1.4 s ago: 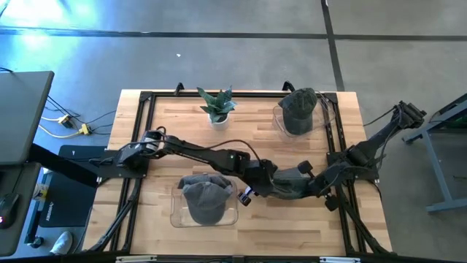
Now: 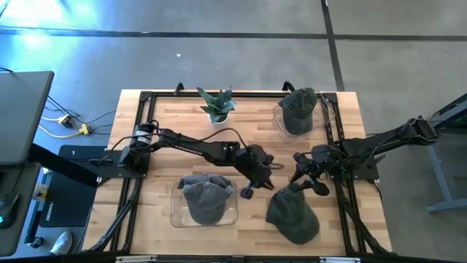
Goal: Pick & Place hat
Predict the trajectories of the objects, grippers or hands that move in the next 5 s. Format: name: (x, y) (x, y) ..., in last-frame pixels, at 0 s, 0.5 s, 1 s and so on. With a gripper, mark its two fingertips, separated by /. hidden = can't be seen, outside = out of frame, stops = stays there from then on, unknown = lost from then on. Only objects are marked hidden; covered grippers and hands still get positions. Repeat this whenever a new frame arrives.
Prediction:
dark green baseball cap: (293, 215) (293, 214) (293, 213) (292, 212) (291, 212) (291, 213) (291, 213) (293, 217) (295, 225) (296, 227) (296, 229)
robot's left gripper: (272, 190)/(271, 192) (274, 195)/(273, 200) (277, 196)/(276, 205) (283, 201)/(282, 211) (275, 177)/(274, 191) (269, 158)/(270, 171) (269, 149)/(271, 163) (261, 147)/(263, 160) (253, 147)/(258, 159) stops
robot's right gripper: (294, 190)/(291, 184) (295, 190)/(290, 179) (299, 200)/(293, 189) (304, 208)/(295, 197) (296, 200)/(291, 188) (288, 194)/(285, 183) (284, 194)/(281, 183) (289, 195)/(286, 185) (291, 199)/(291, 198) (288, 198)/(285, 190) (297, 205)/(295, 196)

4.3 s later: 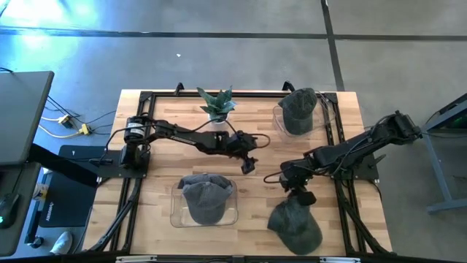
dark green baseball cap: (296, 226) (296, 228) (297, 230) (294, 229) (287, 221) (286, 217) (288, 218) (289, 222) (291, 225) (292, 228) (293, 230)
robot's left gripper: (254, 148)/(258, 160) (254, 150)/(258, 161) (254, 150)/(258, 161) (270, 164)/(269, 177) (281, 183)/(279, 190) (290, 206)/(290, 207) (293, 213)/(293, 213) (293, 217)/(292, 217) (296, 212)/(296, 212) (293, 216)/(293, 216) (291, 216)/(291, 216)
robot's right gripper: (288, 197)/(286, 193) (294, 203)/(292, 192) (299, 206)/(299, 205) (295, 201)/(295, 201) (295, 201)/(295, 200) (293, 198)/(292, 197) (297, 203)/(294, 200) (308, 213)/(297, 203) (312, 217)/(301, 206) (307, 213)/(298, 199) (306, 213)/(298, 202)

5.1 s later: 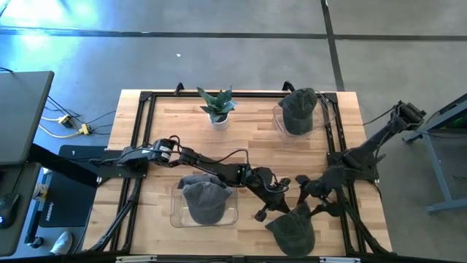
robot's left gripper: (291, 215)/(291, 216) (292, 207)/(292, 207) (283, 199)/(283, 199) (274, 202)/(274, 202) (269, 193)/(269, 193) (273, 216)/(273, 216) (273, 211)/(272, 221) (277, 216)/(276, 229) (279, 213)/(279, 226) (286, 227)/(282, 240) (288, 233)/(284, 240)
robot's right gripper: (307, 216)/(297, 206) (322, 226)/(307, 221) (312, 223)/(300, 217) (306, 219)/(295, 213) stops

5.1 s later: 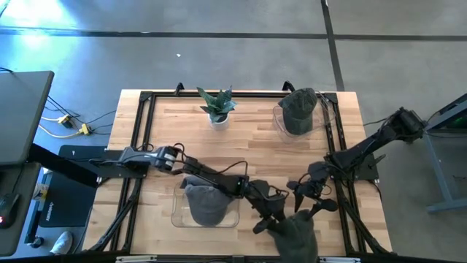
dark green baseball cap: (295, 238) (296, 239) (296, 238) (298, 236) (301, 233) (302, 230) (297, 210) (291, 142) (299, 109) stops
robot's left gripper: (289, 231)/(285, 237) (291, 227)/(288, 232) (292, 225)/(289, 229) (296, 219)/(294, 223) (300, 210)/(298, 214) (295, 207)/(292, 211) (265, 176)/(264, 182) (256, 160)/(257, 166) (253, 154)/(255, 159) (254, 158)/(255, 164) (254, 158)/(255, 164)
robot's right gripper: (306, 220)/(295, 213) (323, 228)/(309, 224) (310, 226)/(298, 219) (306, 226)/(295, 218) (304, 226)/(296, 220) (307, 227)/(306, 227) (298, 205)/(298, 205) (301, 153)/(301, 153) (306, 109)/(306, 108) stops

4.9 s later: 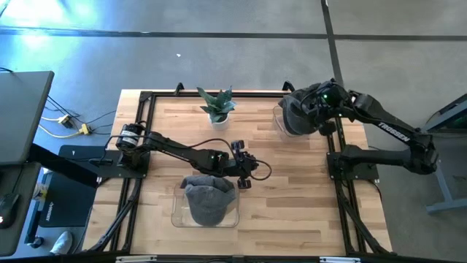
robot's right gripper: (306, 113)/(306, 112) (303, 102)/(303, 102) (304, 107)/(304, 107) (309, 108)/(309, 107) (310, 105)/(309, 103) (308, 114)/(308, 108) (301, 122)/(301, 120) (302, 125)/(302, 123) (302, 123)/(302, 117) (303, 96)/(307, 88) (303, 104)/(305, 95)

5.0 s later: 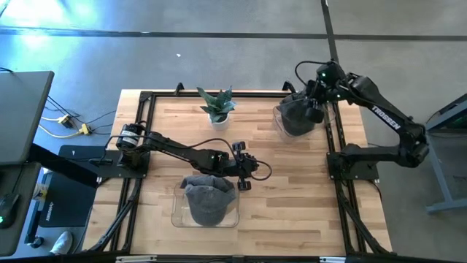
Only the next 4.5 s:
robot's right gripper: (303, 104)/(305, 95) (302, 115)/(303, 104) (305, 131)/(305, 126) (308, 135)/(308, 135) (302, 132)/(302, 126) (312, 135)/(311, 127) (311, 139)/(311, 138) (308, 137)/(308, 135) (305, 111)/(306, 108) (300, 102)/(302, 95)

